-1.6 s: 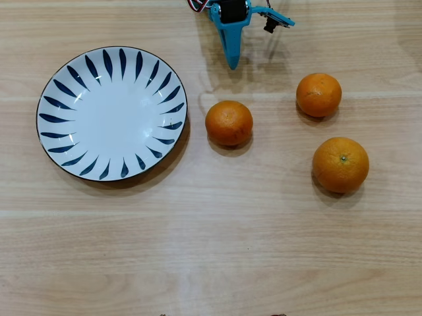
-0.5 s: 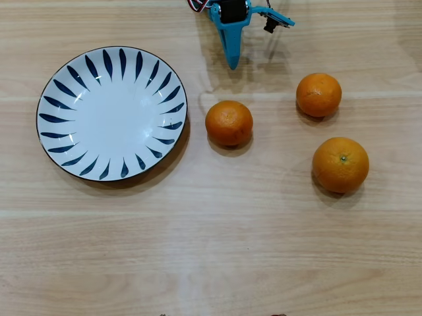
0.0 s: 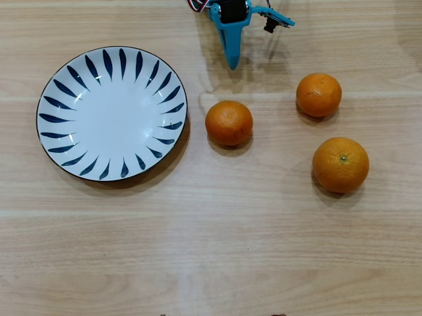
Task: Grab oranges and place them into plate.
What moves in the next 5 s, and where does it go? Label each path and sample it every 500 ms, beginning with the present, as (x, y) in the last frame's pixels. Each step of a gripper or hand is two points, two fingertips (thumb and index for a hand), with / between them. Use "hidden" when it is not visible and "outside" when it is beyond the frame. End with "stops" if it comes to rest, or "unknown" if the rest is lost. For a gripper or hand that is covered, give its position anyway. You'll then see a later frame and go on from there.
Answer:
gripper: (233, 72)/(233, 72) (233, 72)/(233, 72) (229, 69)/(229, 69) (232, 30)/(232, 30) (237, 47)/(237, 47) (240, 49)/(240, 74) (246, 65)/(247, 106) (247, 75)/(238, 115) (244, 94)/(226, 130) (242, 102)/(223, 137) (239, 105)/(220, 136)

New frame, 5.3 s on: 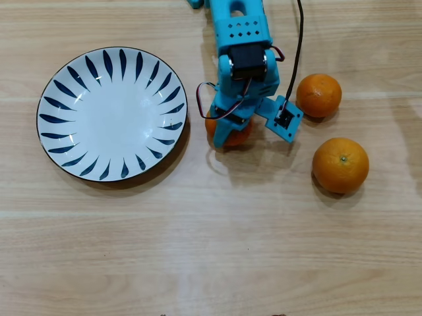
small orange: (229, 123) (210, 102) (134, 65) (135, 74) (138, 77) stops
gripper: (239, 105)/(225, 129) (221, 88)/(201, 113) (160, 58)/(131, 74) (156, 63)/(125, 77) (164, 62)/(115, 86) (250, 44)/(239, 57) (333, 13)/(323, 26) (349, 40)/(321, 67) (336, 88)/(309, 109) (334, 92)/(308, 108) (342, 84)/(314, 97)

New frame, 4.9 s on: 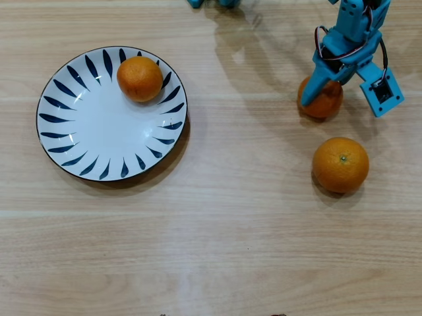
small orange: (320, 97) (319, 96) (317, 95) (324, 92) (270, 126) (287, 117) (293, 117) stops
gripper: (342, 84)/(314, 97) (335, 81)/(307, 94) (334, 81)/(308, 94) (335, 82)/(311, 96) (241, 74)/(207, 89) (282, 69)/(249, 86) (321, 91)/(283, 112) (318, 100)/(281, 119) (312, 108)/(276, 125) (314, 115)/(285, 129) (314, 109)/(285, 123)

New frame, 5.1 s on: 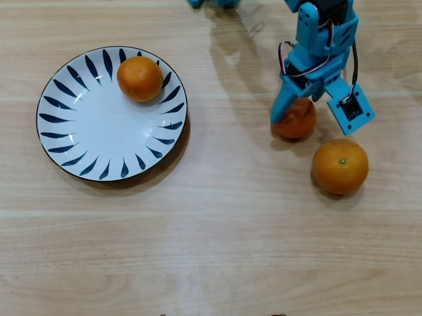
small orange: (293, 117) (292, 117) (292, 117) (291, 117) (248, 106) (129, 83) (86, 80) (78, 85) (86, 99) stops
human hand: outside outside outside outside outside (421, 53)/(398, 32) (421, 59)/(386, 32) (420, 63)/(377, 32) outside outside outside
gripper: (314, 103)/(284, 117) (311, 98)/(282, 112) (314, 108)/(284, 122) (308, 110)/(282, 122) (286, 105)/(261, 116) (157, 86)/(125, 91) (97, 88)/(76, 85) (104, 92)/(66, 87) (199, 121)/(160, 130) (337, 94)/(296, 116) (375, 141)/(329, 167)

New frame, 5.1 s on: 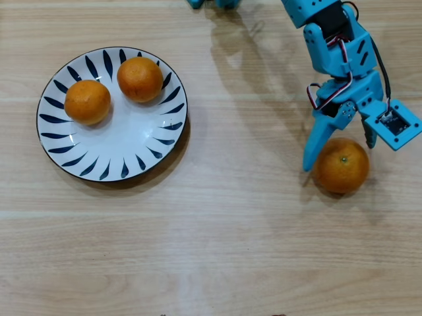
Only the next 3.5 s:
large orange: (341, 165) (341, 165) (326, 170) (183, 129) (136, 125) (121, 132) (108, 139) (105, 144)
gripper: (370, 149)/(325, 174) (361, 165)/(318, 188) (359, 169)/(326, 186) (205, 141)/(162, 146) (151, 117)/(111, 116) (161, 119)/(108, 118) (226, 62)/(216, 66) (234, 69)/(234, 69)

